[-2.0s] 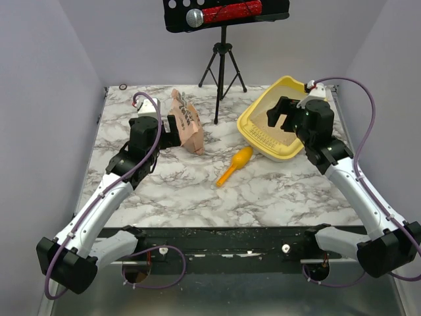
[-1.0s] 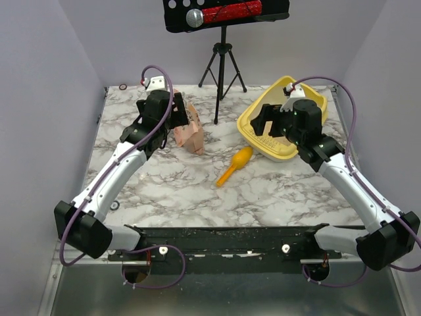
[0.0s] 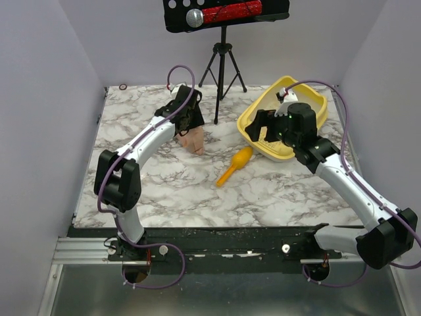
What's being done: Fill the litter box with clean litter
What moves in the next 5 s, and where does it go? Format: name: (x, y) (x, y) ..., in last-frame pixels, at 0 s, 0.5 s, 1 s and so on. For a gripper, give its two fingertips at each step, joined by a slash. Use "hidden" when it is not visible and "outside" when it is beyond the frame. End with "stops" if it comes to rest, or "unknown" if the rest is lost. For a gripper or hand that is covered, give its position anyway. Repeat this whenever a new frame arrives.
peach cat litter bag: (187, 124) (188, 129) (195, 165) (200, 171) stops
pale bag sealing clip: hidden hidden (203, 140) (215, 152) (211, 155) (211, 154) (212, 153) (211, 153) (230, 136) (273, 153) (280, 184)
robot's left gripper: (186, 126)/(199, 121) (191, 127)/(191, 127) (189, 159)/(189, 159) (194, 172)/(194, 172) (181, 138)/(196, 160) (166, 139)/(188, 150) (158, 143)/(181, 148) (155, 144)/(179, 148) (153, 145)/(177, 148) (149, 144)/(173, 146) (146, 155)/(169, 150)
robot's right gripper: (246, 129)/(266, 126) (246, 130)/(266, 127) (245, 129)/(262, 118) (240, 167)/(244, 142) (225, 156)/(225, 132) (220, 162)/(217, 139) (216, 162)/(213, 143) (215, 153)/(215, 153) (236, 136)/(236, 136) (277, 154)/(277, 154) (287, 179)/(289, 181)

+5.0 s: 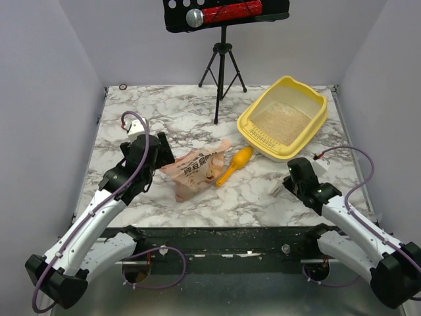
robot's left gripper: (145, 156)/(168, 150) (147, 169)/(166, 156) (160, 182)/(174, 166) (170, 167)/(177, 159) (182, 142)/(182, 142) (194, 143)/(194, 143) (194, 146)/(194, 146) (193, 148)/(193, 148) (179, 126)/(190, 132) (183, 117)/(196, 132) (198, 136)/(205, 151)
robot's right gripper: (287, 179)/(289, 181) (277, 164)/(292, 174) (269, 159)/(283, 166) (267, 161)/(280, 166) (253, 152)/(265, 149) (230, 139)/(238, 118) (220, 145)/(216, 122) (213, 147)/(211, 140) (212, 149)/(212, 149) stops

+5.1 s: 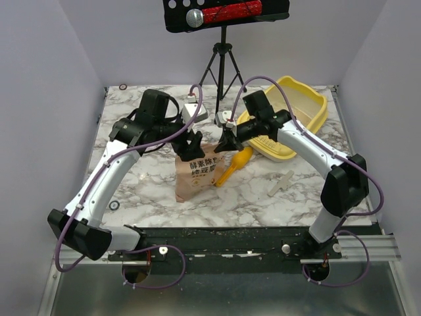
robot's left gripper: (198, 139)/(205, 154) (202, 153)/(205, 158) (200, 149)/(200, 149) (192, 134)/(192, 134) (189, 150)/(189, 150) (189, 156)/(189, 156) stops
robot's right gripper: (214, 152)/(214, 152) (216, 153)/(216, 153) (219, 154)/(218, 140) (238, 127)/(248, 111) (233, 140)/(241, 126) (225, 160)/(225, 145) (214, 172)/(212, 156) (209, 175)/(207, 160) (211, 172)/(210, 158) (211, 171)/(210, 157) (211, 170)/(210, 168)

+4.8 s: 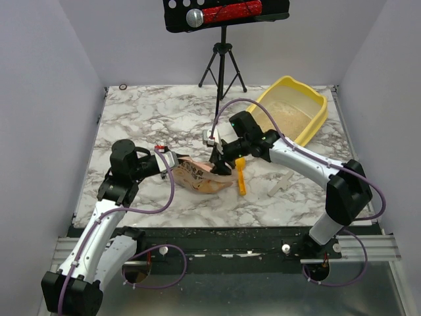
peach cat litter bag: (203, 175) (206, 173) (208, 170) stops
robot's right gripper: (210, 175)/(209, 164) (215, 157)/(215, 157) (220, 149)/(220, 149) (227, 147)/(234, 138) (225, 152)/(225, 152) (216, 161)/(216, 161) (214, 171)/(215, 168) (223, 177)/(226, 166) (225, 182)/(228, 174) (222, 172)/(224, 167) (221, 165)/(221, 165)

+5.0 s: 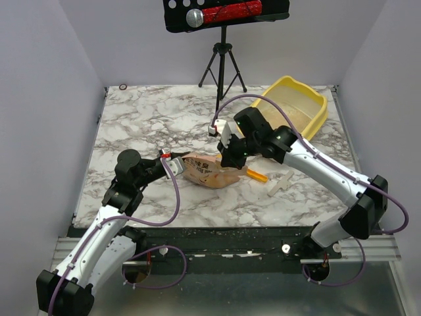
peach cat litter bag: (210, 170) (210, 170) (210, 170) (211, 169) (208, 164) (207, 157) stops
orange plastic scoop: (242, 170) (242, 170) (242, 170) (242, 170) (242, 170) (242, 170) (242, 171) (246, 163) (250, 145) (242, 142) (226, 167)
robot's left gripper: (191, 152)/(191, 152) (192, 153)/(192, 153) (192, 153)/(192, 153) (192, 150)/(192, 150) (187, 136)/(193, 146) (165, 126)/(178, 136) (164, 139)/(176, 146) (162, 140)/(175, 146) (164, 141)/(178, 147) (182, 140)/(192, 153) (189, 147)/(196, 165)
robot's right gripper: (221, 165)/(221, 165) (218, 174)/(220, 170) (212, 177)/(221, 159) (235, 153)/(253, 136) (254, 173)/(274, 162) (247, 179)/(265, 169) (248, 179)/(262, 172) (257, 182)/(257, 182) (261, 164)/(263, 163) (254, 169)/(256, 167) (247, 195)/(247, 192)

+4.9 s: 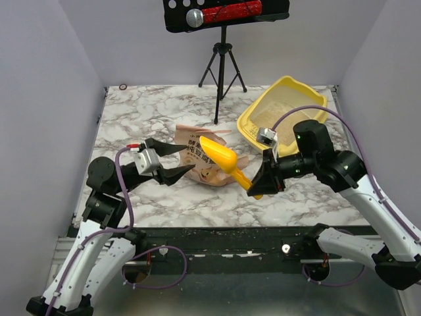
orange plastic scoop: (228, 164) (220, 178) (214, 185) (215, 184) (213, 169) (213, 139) (214, 129) (218, 132) stops
robot's left gripper: (189, 146)/(196, 163) (188, 148)/(194, 166) (188, 150)/(194, 166) (194, 172)/(194, 172) (191, 167)/(191, 167) (188, 133)/(188, 133) (186, 125)/(186, 125) (192, 131)/(192, 131) stops
robot's right gripper: (248, 191)/(248, 188) (243, 202)/(243, 200) (238, 207)/(238, 205) (242, 211)/(241, 209) (235, 181)/(240, 163) (235, 129)/(253, 112) (249, 114)/(256, 100) (248, 136)/(251, 120) (246, 141)/(247, 125) (243, 139)/(243, 128) (242, 136)/(242, 131)

